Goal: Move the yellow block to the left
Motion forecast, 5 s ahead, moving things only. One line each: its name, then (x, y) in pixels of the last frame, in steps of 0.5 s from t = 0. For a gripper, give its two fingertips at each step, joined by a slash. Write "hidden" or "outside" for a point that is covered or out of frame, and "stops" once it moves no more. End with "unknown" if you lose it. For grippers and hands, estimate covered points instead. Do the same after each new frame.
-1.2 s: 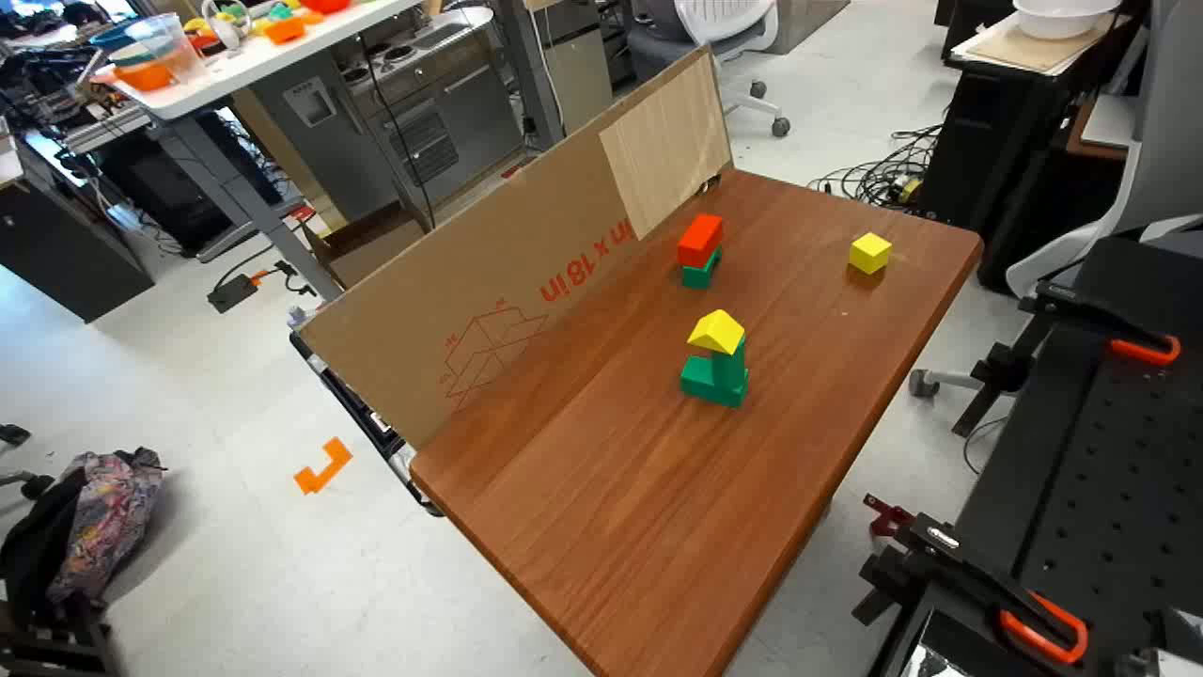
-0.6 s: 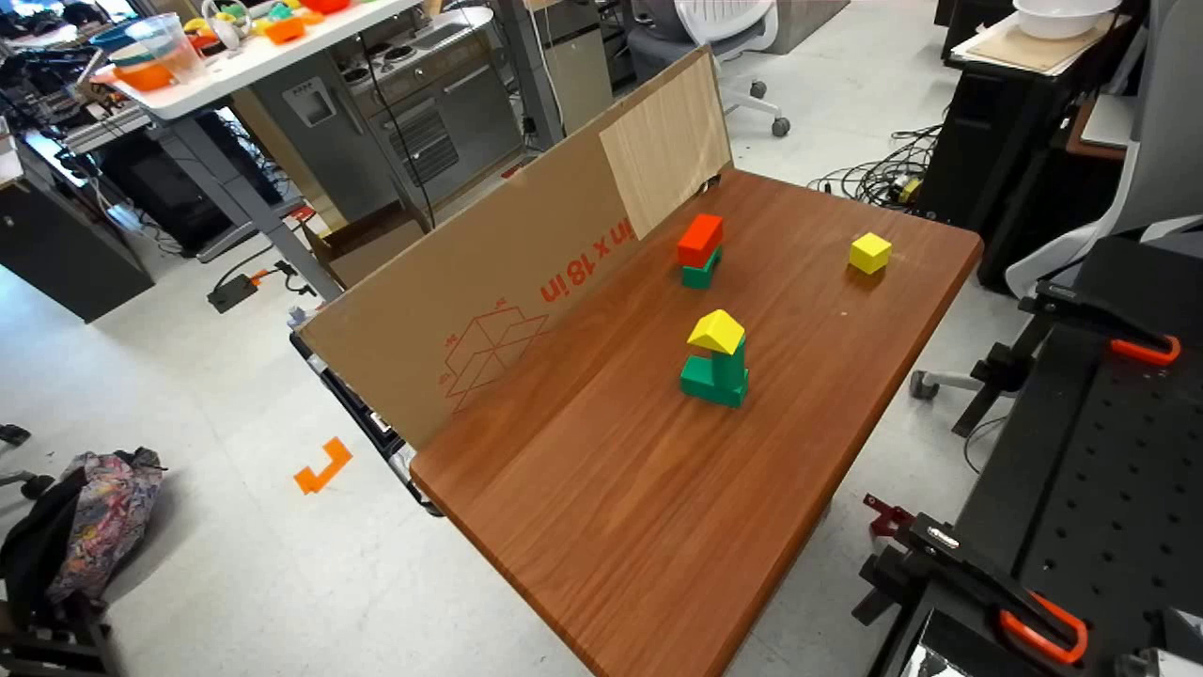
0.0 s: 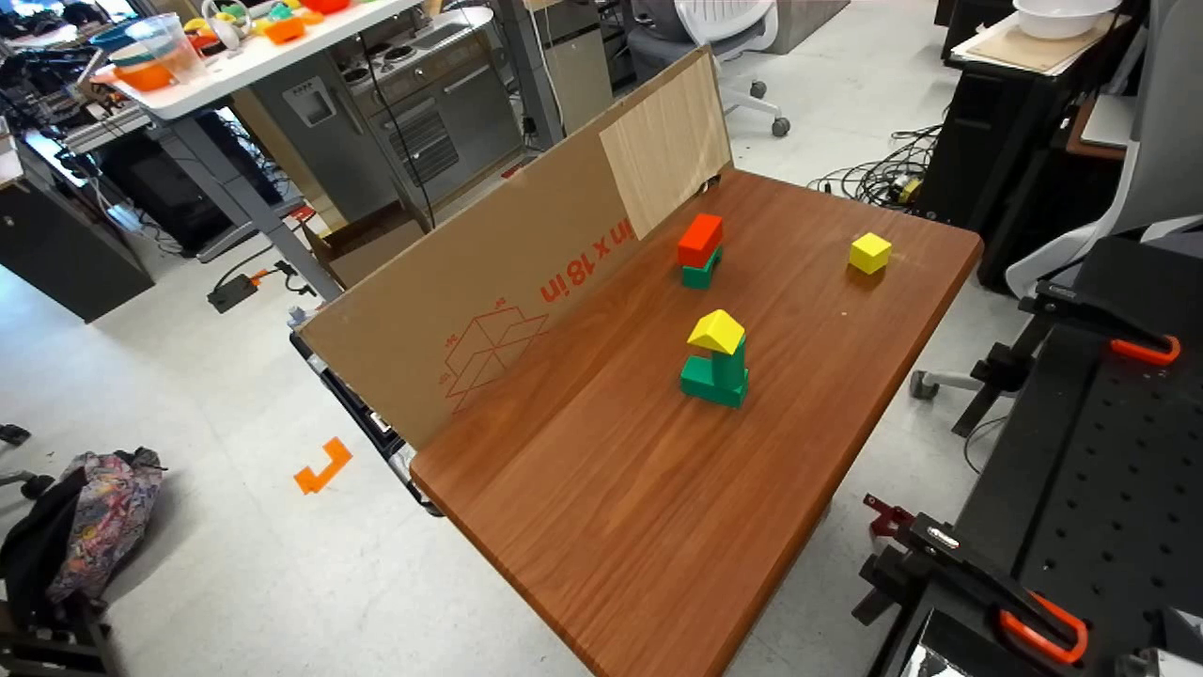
gripper: outside outside outside outside outside/(1174, 51) (1076, 173)/(1011, 226) (1004, 215)/(939, 264) (953, 220)/(892, 267) (936, 222)/(876, 268) (923, 219)/(865, 266) (899, 227)/(842, 273)

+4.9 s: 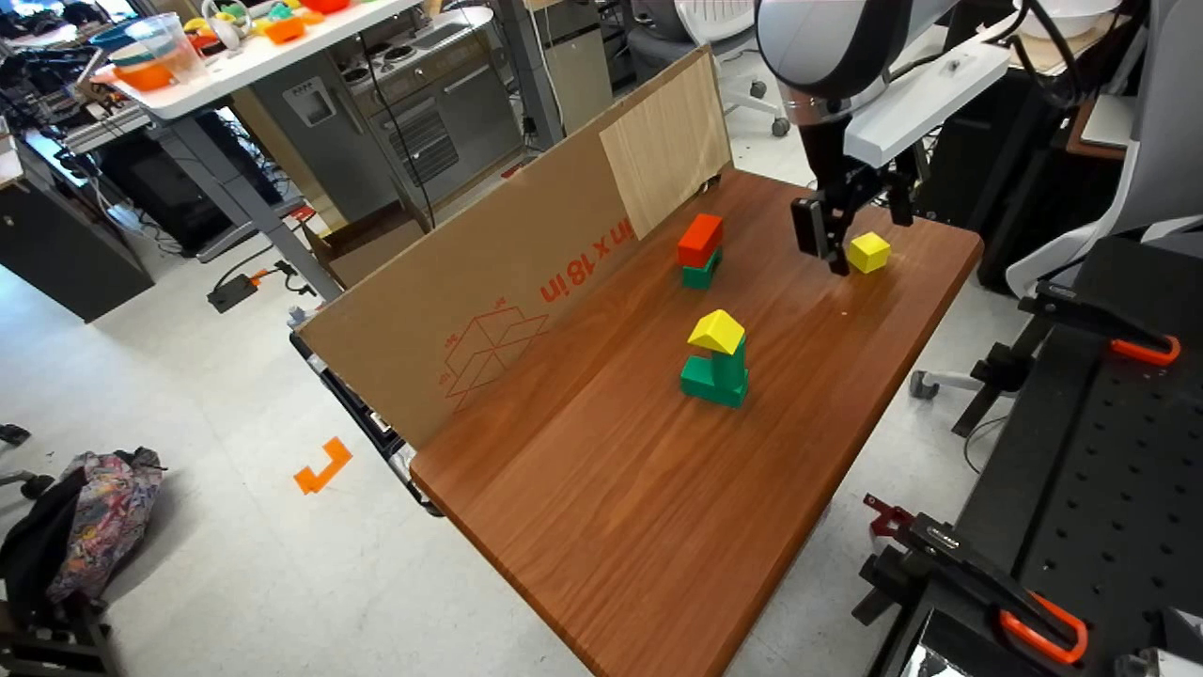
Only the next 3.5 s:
yellow cube block: (868, 252) (862, 253) (856, 254) (847, 270) (836, 297) (829, 329) (825, 344) (825, 344)
gripper: (901, 225)/(844, 271) (878, 247)/(836, 282) (862, 252)/(841, 269) (852, 250)/(833, 267) (840, 292)/(822, 311) (830, 335)/(815, 357) (837, 329)/(810, 368) (858, 239)/(819, 299)

